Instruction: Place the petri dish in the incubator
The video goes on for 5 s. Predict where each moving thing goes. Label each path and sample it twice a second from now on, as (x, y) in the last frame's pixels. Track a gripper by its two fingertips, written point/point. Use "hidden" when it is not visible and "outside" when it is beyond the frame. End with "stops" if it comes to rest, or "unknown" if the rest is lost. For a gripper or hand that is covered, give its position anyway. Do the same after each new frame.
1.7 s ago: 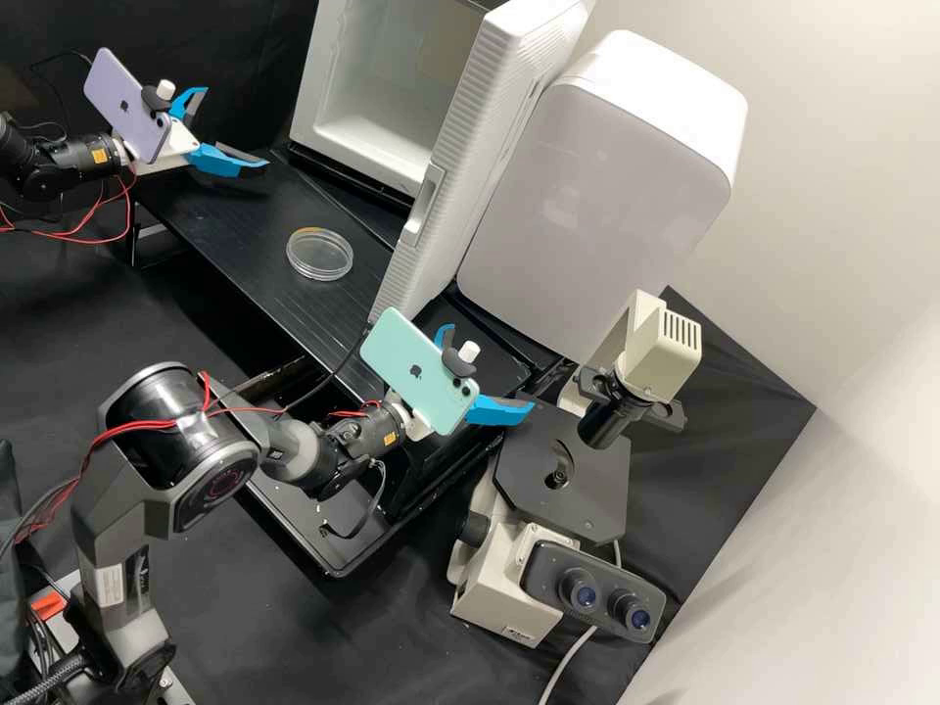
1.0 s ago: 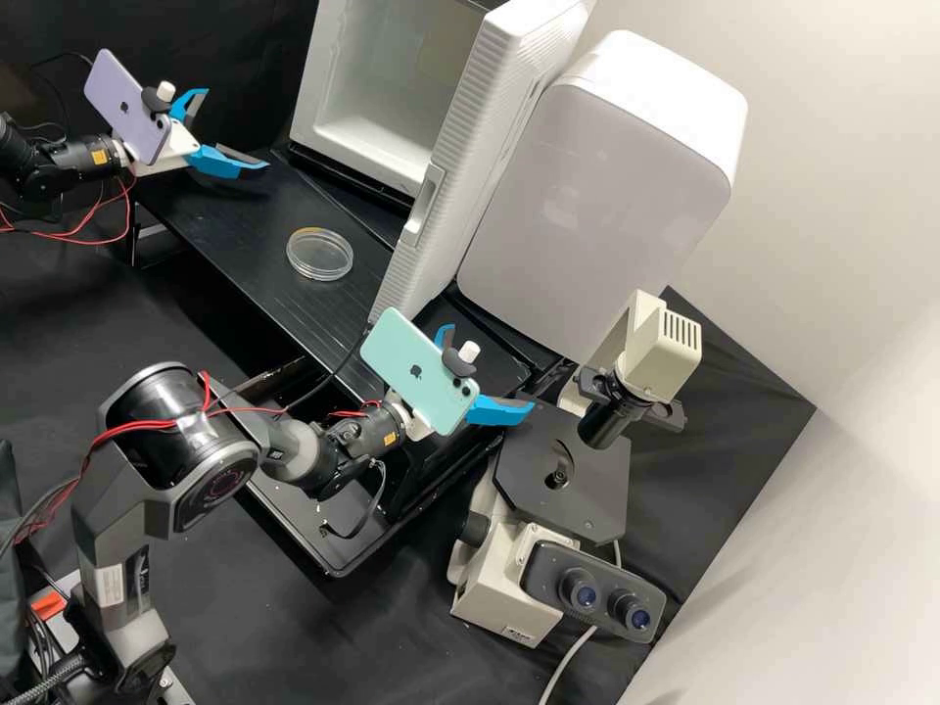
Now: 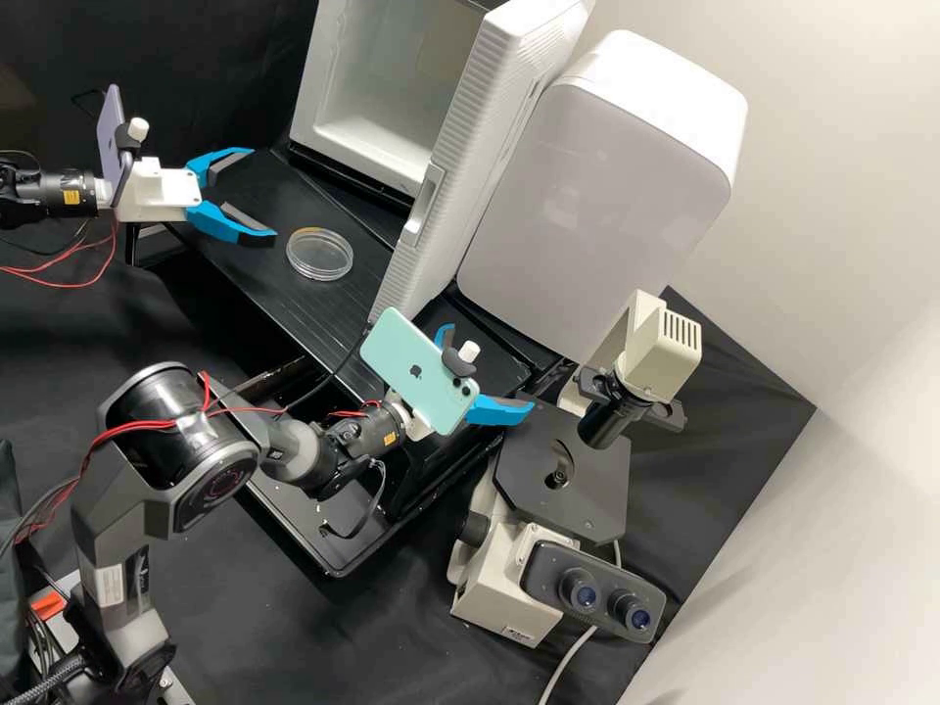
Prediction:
robot's left gripper: (263, 235)/(239, 158) (266, 276)/(252, 200) (278, 293)/(258, 223) (291, 293)/(271, 225) (306, 293)/(288, 226) (317, 288)/(297, 222) (325, 268)/(316, 239) stops

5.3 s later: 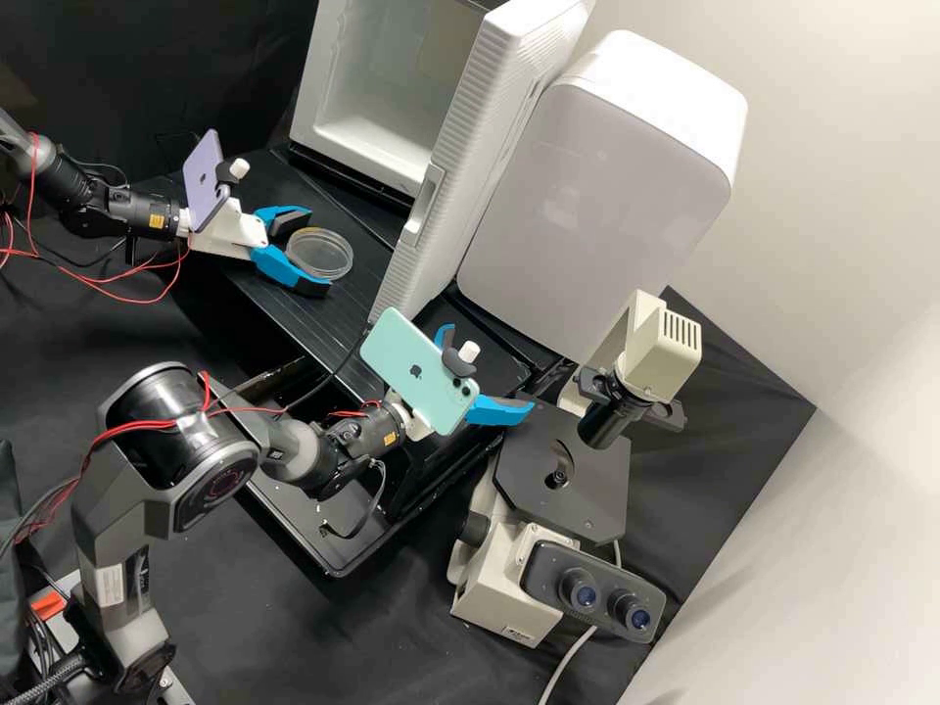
clear petri dish: (319, 254) (319, 254) (320, 251) (320, 248) (320, 248) (316, 224) (311, 187) (323, 157) (365, 134) (381, 143) (393, 142)
robot's left gripper: (324, 265)/(314, 236) (324, 266)/(314, 236) (323, 263)/(312, 234) (322, 261)/(310, 232) (321, 261)/(310, 232) (319, 257)/(308, 228) (307, 194)/(293, 164) (317, 167)/(302, 137) (371, 149)/(351, 122) (392, 157)/(366, 131) (398, 150)/(369, 125)

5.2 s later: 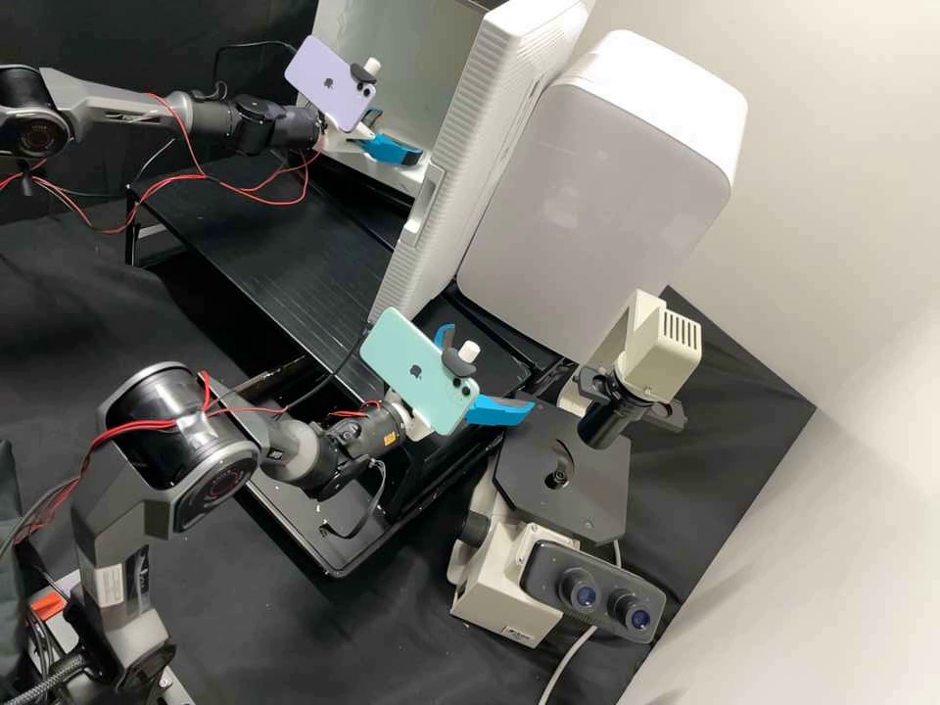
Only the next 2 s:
robot's left gripper: (405, 149)/(375, 125) (423, 159)/(353, 106) (418, 161)/(350, 104) (412, 159)/(347, 96) (395, 147)/(328, 71)

